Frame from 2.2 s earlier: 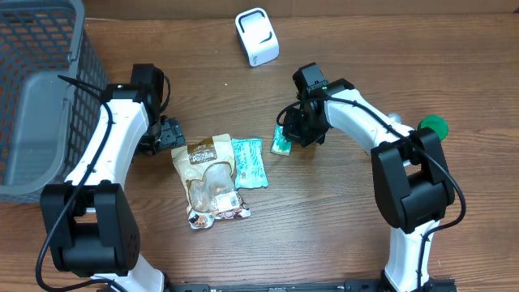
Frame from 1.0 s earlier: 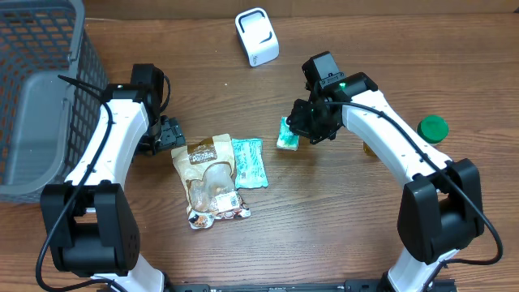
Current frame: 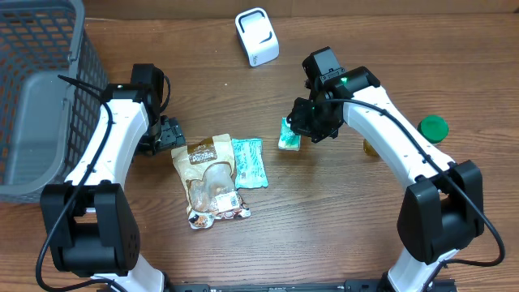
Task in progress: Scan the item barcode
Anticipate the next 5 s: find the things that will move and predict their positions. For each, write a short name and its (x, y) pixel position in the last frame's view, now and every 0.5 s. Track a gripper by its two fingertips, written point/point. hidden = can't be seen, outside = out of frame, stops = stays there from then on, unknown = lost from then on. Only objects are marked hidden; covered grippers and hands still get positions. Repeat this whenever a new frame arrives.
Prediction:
small teal tissue pack: (290, 134) (285, 136) (285, 135) (285, 135) (285, 135) (285, 135) (288, 104) (296, 26) hidden hidden hidden
robot's right gripper: (298, 132)/(298, 132) (294, 133)/(294, 133) (293, 133)/(293, 133) (293, 133)/(293, 133) (293, 133)/(293, 133) (293, 133)/(293, 133) (291, 121)/(291, 121) (307, 24)/(307, 24) outside (260, 10)/(260, 10) (256, 13)/(256, 13)

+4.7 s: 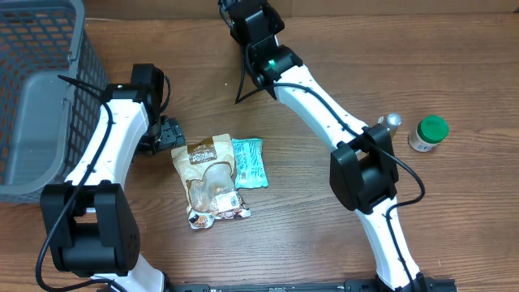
small teal tissue pack: hidden (260, 17) (263, 18) (275, 48) (293, 98) (311, 148) (319, 151) stops
robot's right gripper: (259, 9)/(259, 9) (259, 19)/(259, 19) (263, 21)/(263, 21) (275, 24)/(275, 24) (297, 82)/(297, 82) (316, 142)/(316, 142) (322, 146)/(325, 146) (306, 136)/(330, 139) (262, 141)/(282, 143) (239, 149)/(260, 149) (238, 145)/(258, 144)

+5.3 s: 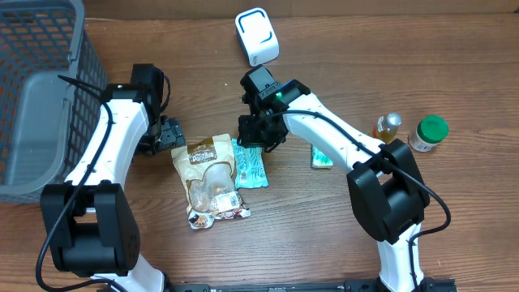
flat teal wipes packet: (250, 163) (250, 163) (250, 163) (251, 162) (260, 152) stops
robot's right gripper: (245, 145)/(249, 145) (246, 155)/(249, 155) (248, 166)/(249, 166) (252, 169)/(256, 169) (263, 159)/(269, 159) (262, 159)/(277, 159) (262, 163)/(273, 164) (260, 166)/(274, 167) (257, 163)/(270, 164) (259, 163)/(270, 164) (256, 161)/(267, 161)

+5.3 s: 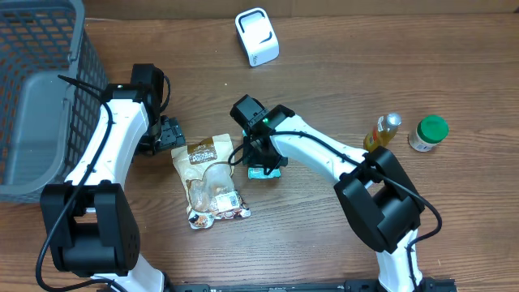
robot's right gripper: (256, 162)/(265, 163) (240, 162)/(268, 164) (246, 157)/(283, 157) (258, 159)/(278, 159) (258, 159)/(276, 160) (265, 166)/(277, 167) (268, 168)/(278, 169) (267, 169)/(277, 169) (267, 171)/(275, 172) (264, 172)/(285, 174) (273, 171)/(278, 171)

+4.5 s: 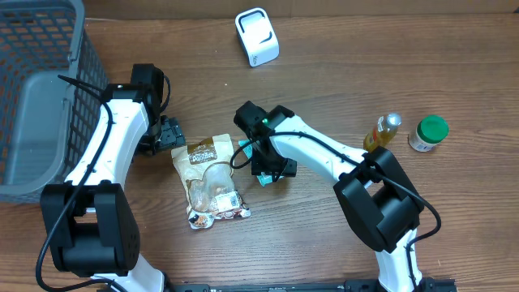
robot's right gripper: (264, 172)/(285, 174) (273, 171)/(278, 171) (269, 171)/(274, 171) (265, 172)/(270, 172) (266, 173)/(271, 172) (266, 173)/(271, 171) (255, 177)/(273, 172) (260, 169)/(270, 166) (267, 174)/(267, 174) (254, 179)/(254, 179) (246, 169)/(246, 169)

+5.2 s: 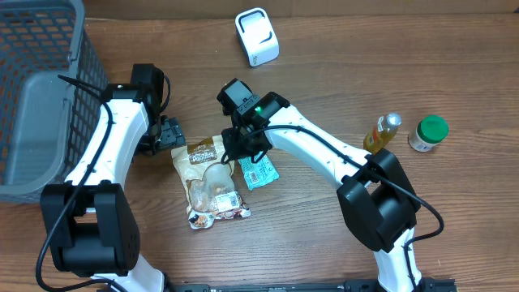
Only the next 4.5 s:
robot's right gripper: (236, 153)/(236, 153) (230, 142)/(231, 142) (245, 144)/(246, 144) (276, 139)/(278, 140) (263, 120)/(282, 121) (266, 126)/(286, 128) (272, 141)/(294, 142) (262, 130)/(279, 132) (261, 140)/(271, 141) (268, 152)/(281, 152)

